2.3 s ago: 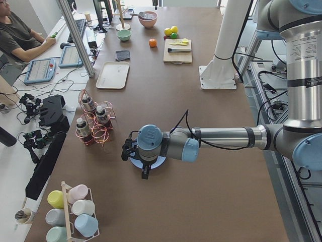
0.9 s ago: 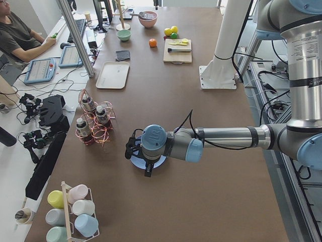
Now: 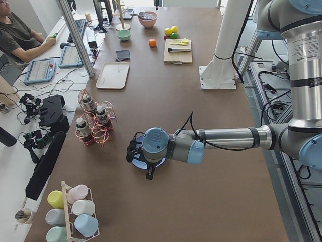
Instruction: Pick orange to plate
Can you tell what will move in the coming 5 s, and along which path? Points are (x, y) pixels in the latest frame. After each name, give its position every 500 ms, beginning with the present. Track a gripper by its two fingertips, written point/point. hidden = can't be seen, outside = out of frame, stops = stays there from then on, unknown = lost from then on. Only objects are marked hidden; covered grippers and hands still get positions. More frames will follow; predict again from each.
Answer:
blue plate: (148, 151) (148, 151) (148, 151) (148, 151) (148, 151) (148, 151) (148, 151) (149, 150) (148, 137) (147, 113) (146, 88)
robot's left gripper: (151, 174)/(154, 156) (153, 176)/(156, 158) (153, 177)/(156, 159) (142, 181)/(145, 163) (139, 179)/(142, 163) (142, 177)/(145, 162) (143, 175)/(146, 162) (143, 173)/(145, 163) (143, 165)/(144, 165) (140, 135)/(140, 134) (145, 97)/(145, 96)
robot's right gripper: (157, 9)/(155, 5) (158, 9)/(156, 6) (158, 10)/(157, 6) (158, 10)/(157, 6) (158, 10)/(157, 6) (159, 10)/(157, 6) (158, 10)/(157, 7) (158, 10)/(157, 7) (158, 10)/(157, 7) (156, 11)/(154, 7) (151, 18)/(150, 15)

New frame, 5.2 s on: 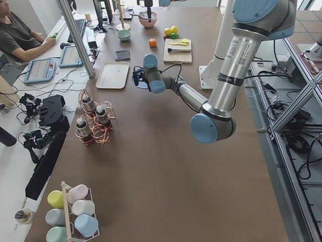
blue plate: (145, 79) (152, 77) (158, 75) (161, 74) stops
orange: (152, 43) (152, 43) (152, 43) (152, 43) (152, 43) (153, 46) (153, 48) (154, 52) (161, 62) (164, 68) (164, 69)
robot's left gripper: (149, 89)/(149, 89) (161, 82)/(160, 81) (163, 82)/(163, 82) (164, 83)/(164, 82) (165, 84)/(164, 79) (165, 86)/(163, 77) (159, 84)/(157, 74) (145, 95)/(145, 84) (139, 100)/(139, 89) stops
robot's right gripper: (150, 22)/(150, 18) (149, 30)/(149, 27) (151, 37)/(151, 33) (152, 41)/(152, 36) (153, 43)/(152, 37) (153, 44)/(152, 39) (150, 44)/(150, 40) (154, 54)/(155, 50) (163, 66)/(163, 62) (165, 71)/(165, 66) (165, 71)/(165, 65)

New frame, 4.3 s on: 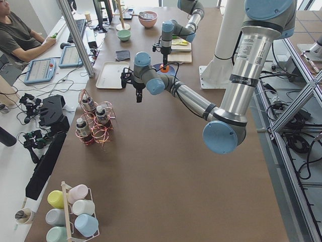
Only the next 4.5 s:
robot's left gripper: (138, 102)/(138, 90) (139, 102)/(138, 90) (138, 101)/(137, 89) (127, 111)/(130, 98) (125, 140)/(130, 124) (130, 164)/(136, 145) (130, 166)/(136, 147) (129, 164)/(136, 145) (130, 165)/(137, 146) (132, 166)/(138, 147)
robot's right gripper: (164, 70)/(165, 65) (165, 71)/(165, 66) (160, 62)/(160, 57) (147, 29)/(148, 25) (149, 5)/(147, 1) outside outside outside outside outside

